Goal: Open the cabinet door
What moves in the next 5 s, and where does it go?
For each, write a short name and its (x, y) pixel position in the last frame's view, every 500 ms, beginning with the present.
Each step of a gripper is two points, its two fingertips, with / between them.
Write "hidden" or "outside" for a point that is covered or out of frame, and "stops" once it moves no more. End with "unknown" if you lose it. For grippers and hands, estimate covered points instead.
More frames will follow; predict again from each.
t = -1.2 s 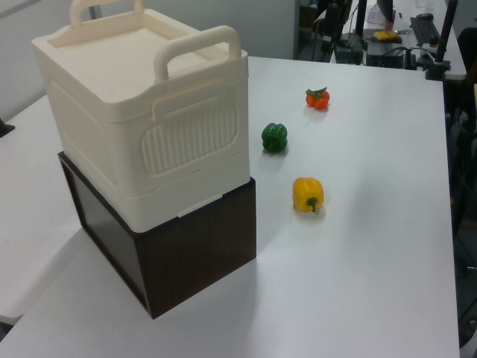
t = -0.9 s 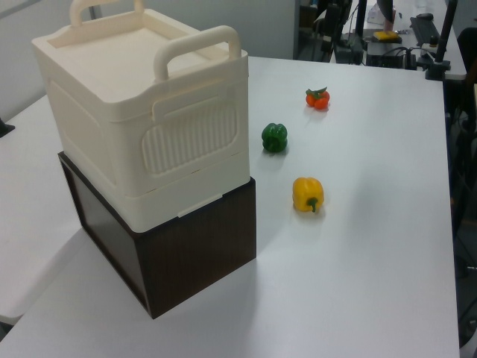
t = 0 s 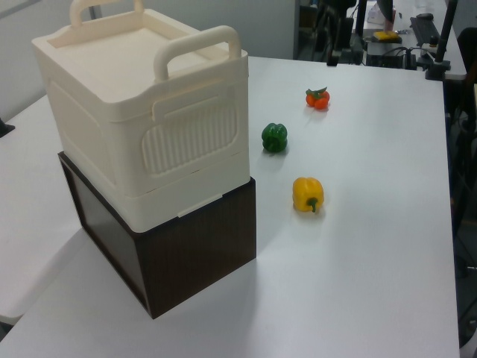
cream plastic cabinet door: hidden hidden hidden hidden hidden hidden hidden hidden (226, 84) (231, 72) (227, 65)
gripper: (316, 57)/(328, 72) (294, 85)/(306, 95) (267, 93)/(276, 101) (252, 97)/(255, 100) (236, 93)/(244, 103) (229, 98)/(237, 106) (231, 101)/(234, 105) (246, 96)/(249, 99) (267, 85)/(270, 87) (278, 72)/(278, 72) (266, 59)/(266, 60)

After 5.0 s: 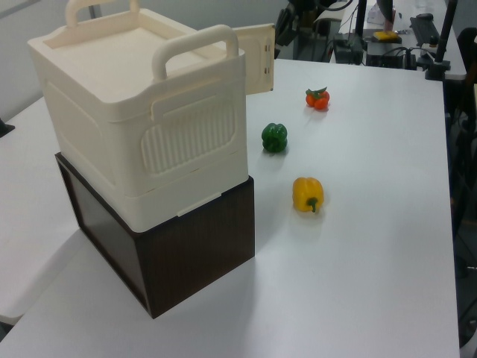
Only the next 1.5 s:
cream plastic cabinet door: (228, 66) (222, 60) (219, 58) (218, 57)
gripper: (267, 60)/(267, 61) (254, 50)/(254, 52) (254, 35)/(253, 42) (303, 32)/(302, 42)

